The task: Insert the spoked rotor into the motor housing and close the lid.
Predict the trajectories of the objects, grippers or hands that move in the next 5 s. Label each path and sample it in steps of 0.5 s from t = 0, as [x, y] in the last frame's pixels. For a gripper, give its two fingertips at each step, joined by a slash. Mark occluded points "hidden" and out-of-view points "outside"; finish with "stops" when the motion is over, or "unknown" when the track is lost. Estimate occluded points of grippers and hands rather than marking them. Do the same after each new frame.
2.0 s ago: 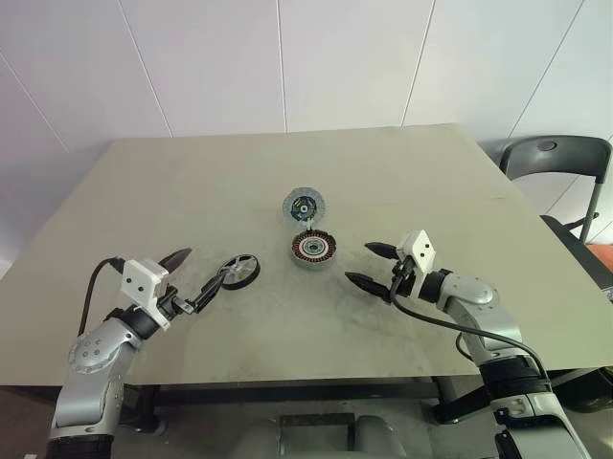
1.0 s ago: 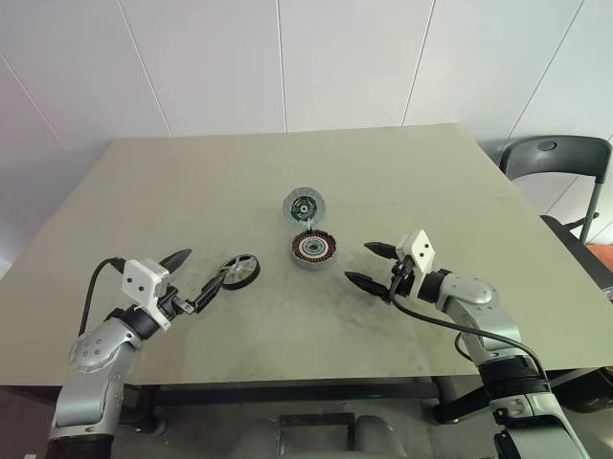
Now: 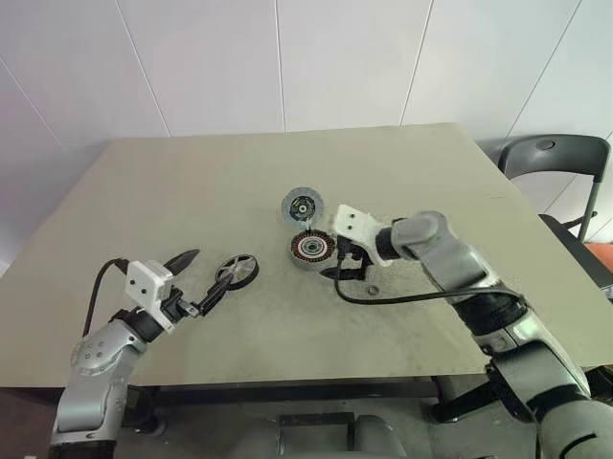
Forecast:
motor housing with copper coils: [313, 249] [313, 249] [313, 249] [309, 249] [307, 249] [301, 257] [298, 281] [288, 294] [285, 301] stops
round lid with circuit board: [304, 208] [303, 208] [301, 208] [298, 208] [297, 208] [279, 212] [281, 234] [282, 244] [283, 251] stops
left gripper: [199, 250]/[234, 273] [204, 251]/[237, 275] [208, 262]/[240, 284] [210, 260]/[242, 283] [205, 258]/[239, 281] [203, 260]/[237, 282] [201, 265]/[234, 286] [202, 260]/[236, 282] [211, 249]/[245, 271] [206, 255]/[239, 279] [203, 270]/[234, 297]
right gripper: [335, 244]/[319, 273] [311, 247]/[303, 279] [306, 241]/[299, 275] [307, 239]/[301, 273] [305, 241]/[301, 269] [299, 248]/[295, 276] [301, 273]/[295, 304] [296, 281]/[287, 314] [303, 269]/[299, 310] [347, 253]/[340, 290] [359, 266]/[351, 300]

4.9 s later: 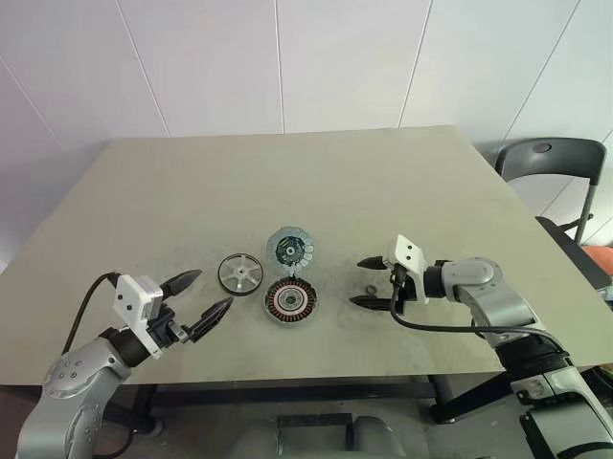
small metal ring: [371, 291] [371, 291] [370, 291] [365, 296] [346, 296] [319, 296] [292, 296] [287, 298] [288, 299] [288, 299] hidden
left gripper: [202, 271]/[234, 297] [205, 268]/[236, 294] [205, 269]/[235, 295] [205, 291]/[232, 320] [210, 296]/[234, 328] [216, 291]/[240, 324] [222, 287]/[245, 321] stops
right gripper: [356, 265]/[349, 299] [370, 270]/[358, 302] [368, 283]/[359, 304] [364, 291]/[359, 302] [343, 291]/[341, 301] [315, 291]/[314, 300] [288, 290]/[287, 299] [284, 287]/[283, 301] [284, 281]/[283, 306] [279, 277]/[278, 298] [280, 292]/[279, 300]

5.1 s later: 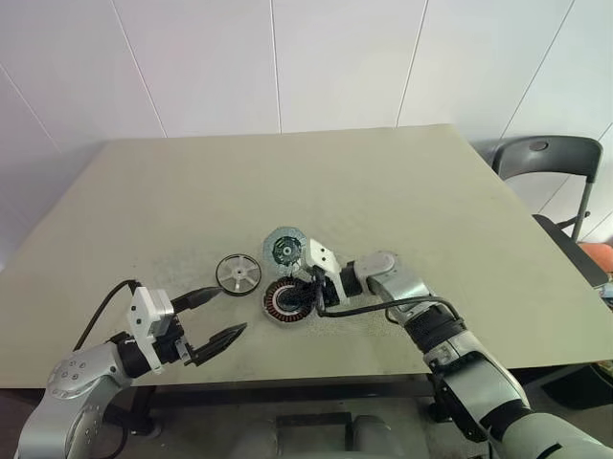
left gripper: [223, 289]/[247, 323] [223, 289]/[247, 324] [224, 289]/[249, 324] [224, 289]/[249, 324] [224, 290]/[250, 324] [224, 288]/[249, 322] [224, 288]/[249, 322] [224, 287]/[249, 322] [224, 287]/[249, 321] [220, 284]/[247, 318] [197, 282]/[223, 299]
right gripper: [281, 296]/[280, 301] [277, 292]/[277, 297] [280, 287]/[280, 292] [273, 282]/[273, 287] [280, 296]/[280, 301] [269, 268]/[269, 272] [280, 296]/[280, 300] [272, 283]/[272, 287] [267, 272]/[268, 276] [280, 283]/[280, 288] [288, 269]/[290, 284]

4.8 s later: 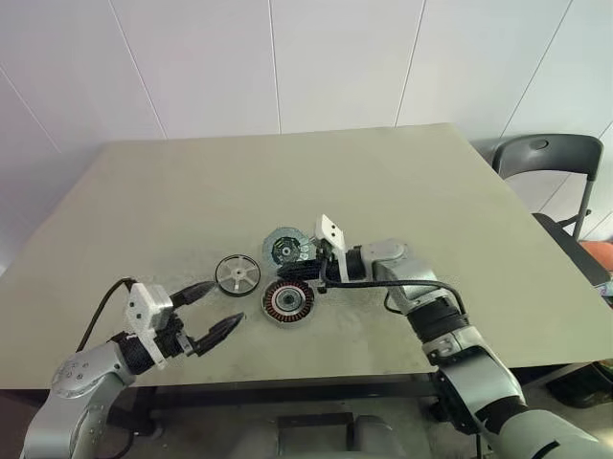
spoked rotor: [239, 274] [239, 274] [239, 274] [239, 274] [239, 274] [239, 273] [232, 258] [253, 255] [259, 257] [227, 264] [232, 269]
left gripper: [216, 282]/[244, 313] [167, 281]/[192, 279] [187, 280]/[196, 276] [209, 283]/[217, 272] [223, 282]/[229, 268] [226, 279]/[230, 269] [217, 265]/[220, 259] [248, 253]/[251, 247] [255, 255]/[258, 248] [224, 262]/[226, 256] [213, 271]/[213, 263]
right gripper: [277, 271]/[277, 274] [305, 266]/[309, 298] [307, 261]/[316, 305] [308, 266]/[318, 310] [307, 266]/[317, 312] [306, 264]/[316, 310] [307, 264]/[316, 309] [308, 263]/[317, 308] stops

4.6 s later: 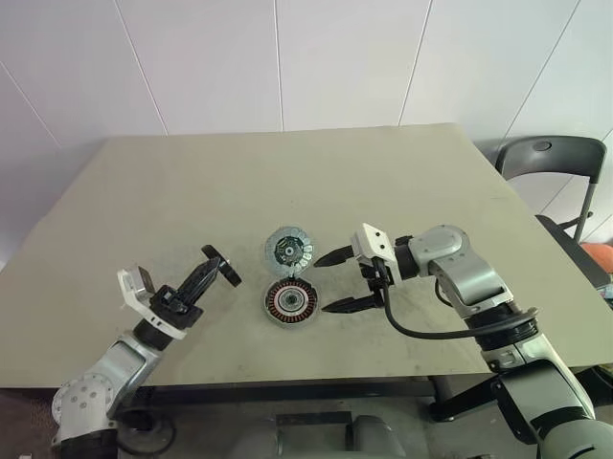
spoked rotor: [221, 266] [235, 270] [248, 273] [256, 275] stops
left gripper: [217, 263]/[219, 257] [212, 274]/[211, 265] [207, 284]/[202, 272] [208, 288]/[208, 277] [228, 282]/[228, 264] [240, 283]/[239, 262] [245, 281]/[244, 265] [247, 277]/[247, 269] [238, 280]/[238, 273] [230, 280]/[233, 257] [243, 282]/[244, 253]

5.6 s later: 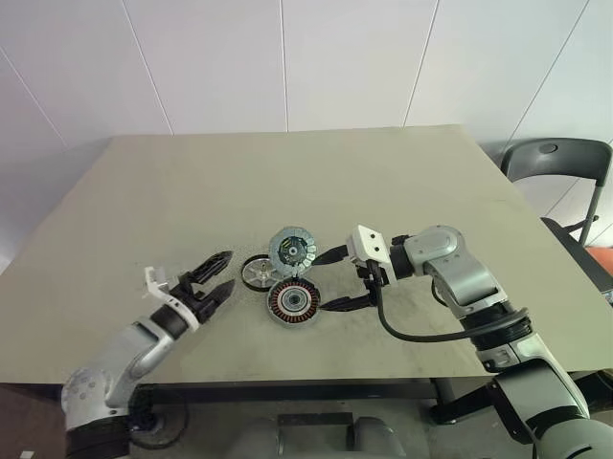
round lid with circuit board: [293, 251] [295, 251] [295, 251] [302, 250] [302, 250] [306, 249] [320, 249] [311, 249] stops
spoked rotor: [262, 273] [264, 273] [264, 273] [271, 271] [271, 271] [273, 266] [266, 259] [232, 257] [249, 245] [269, 250] [294, 271]
left gripper: [235, 279]/[233, 251] [235, 287]/[232, 258] [246, 284]/[245, 257] [255, 278]/[255, 251] [257, 278]/[258, 250] [261, 272]/[262, 260] [251, 270]/[252, 262] [217, 265]/[218, 259] [240, 251]/[235, 245] [260, 258]/[256, 249] [278, 277]/[276, 268]
right gripper: [310, 264]/[318, 308] [310, 264]/[318, 307] [310, 263]/[318, 307] [311, 262]/[319, 306] [331, 252]/[334, 294] [330, 252]/[332, 294] [329, 253]/[331, 294] [325, 254]/[328, 296] stops

